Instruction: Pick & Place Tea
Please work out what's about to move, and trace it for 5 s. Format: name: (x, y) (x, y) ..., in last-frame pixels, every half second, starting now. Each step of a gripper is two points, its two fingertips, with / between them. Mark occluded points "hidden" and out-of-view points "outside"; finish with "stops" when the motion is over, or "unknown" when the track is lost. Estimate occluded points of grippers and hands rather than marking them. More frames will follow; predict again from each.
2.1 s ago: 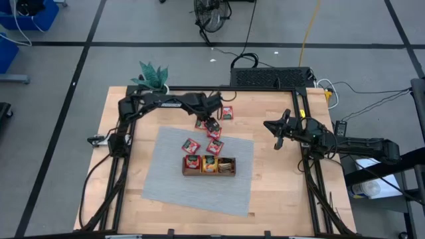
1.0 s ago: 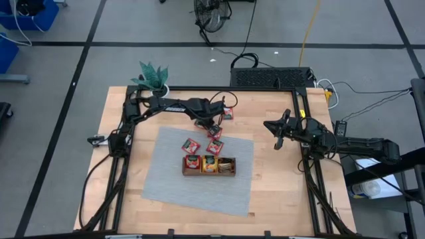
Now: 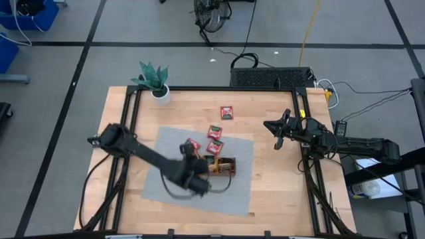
robot's left gripper: (197, 156)/(197, 157) (198, 163)/(198, 164) (196, 163)/(195, 167) (193, 160)/(192, 167) (193, 169)/(193, 169) (193, 168)/(193, 168) (194, 166)/(194, 166) (195, 167)/(195, 167) (202, 160)/(202, 160) (202, 149)/(202, 149) (199, 138)/(199, 138)
robot's right gripper: (263, 124)/(263, 123) (263, 124)/(263, 123) (263, 124)/(263, 123) (263, 124)/(263, 123) (263, 124)/(263, 123) (263, 124)/(263, 123) (263, 124)/(263, 123) (263, 124)/(263, 123) (263, 124)/(263, 123) (265, 120)/(265, 120) (269, 115)/(269, 114)

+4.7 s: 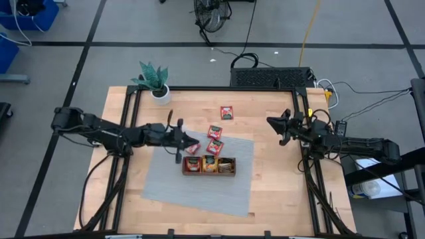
red tea bag: (227, 113) (227, 113) (227, 113) (227, 113) (226, 113) (227, 115) (234, 120) (240, 124) stops
robot's left gripper: (200, 142)/(200, 142) (194, 129)/(194, 129) (189, 123)/(189, 123) stops
robot's right gripper: (266, 120)/(266, 119) (268, 110)/(268, 109) (234, 102)/(234, 102) (221, 109)/(223, 105) (235, 106)/(235, 106) (224, 99)/(224, 99) (229, 111)/(229, 111) (237, 119)/(237, 119) (235, 128)/(235, 128) (228, 115)/(228, 115) (235, 109)/(235, 109)

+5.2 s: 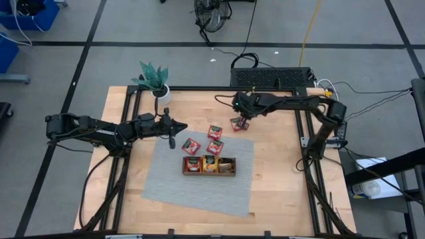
red tea bag: (237, 124) (237, 124) (235, 121) (232, 117) (230, 116) (227, 114) (220, 113) (219, 113) (218, 113) (216, 112) (214, 112)
robot's right gripper: (243, 111)/(243, 111) (238, 124)/(242, 121) (241, 129)/(247, 123) (244, 127)/(245, 126) (237, 118)/(239, 116) (231, 119)/(237, 112) (233, 120)/(237, 115) (220, 111)/(222, 107) (229, 117)/(229, 117) (221, 112)/(221, 112) (225, 117)/(225, 117)

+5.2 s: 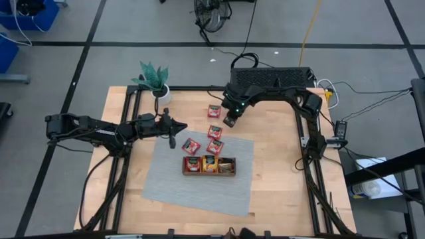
robot's left gripper: (188, 125)/(189, 126) (201, 109)/(204, 114) (210, 110)/(217, 112) (209, 109)/(216, 113) (206, 112)/(214, 115) (205, 114)/(211, 117) (204, 115)/(204, 115) (197, 118)/(197, 118) (214, 112)/(214, 112) (199, 118)/(199, 118) (202, 115)/(206, 118)
robot's right gripper: (234, 121)/(234, 121) (227, 110)/(227, 110) (251, 109)/(253, 101) (259, 115)/(263, 102) stops

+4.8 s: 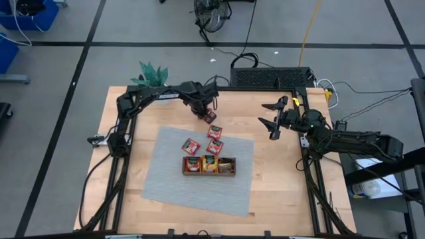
red tea bag: (207, 114) (207, 115) (207, 116) (207, 117) (210, 117) (206, 130) (200, 147) (194, 163) (195, 164) (197, 165) (199, 165)
robot's left gripper: (202, 117)/(202, 117) (199, 114)/(209, 118) (197, 116)/(208, 120) (200, 122)/(204, 124) (208, 122)/(208, 122) (209, 122)/(210, 122) (201, 155)/(201, 155) (196, 167)/(196, 168) (194, 164)/(194, 164) (194, 165)/(195, 166) (193, 166)/(196, 170)

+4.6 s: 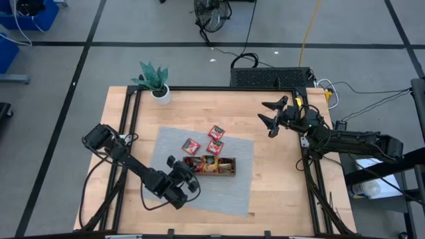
red tea bag: (198, 165) (199, 165) (198, 165) (195, 163) (194, 162) (193, 162) (191, 162) (189, 161) hidden hidden hidden
robot's left gripper: (194, 165)/(196, 167) (193, 166)/(196, 170) (192, 168)/(192, 168) (190, 162)/(190, 162) (189, 163)/(189, 164) (186, 160)/(191, 166) (186, 159)/(191, 165) (188, 159)/(190, 164) (186, 165)/(186, 165) (185, 170)/(185, 170) (187, 168)/(187, 168)

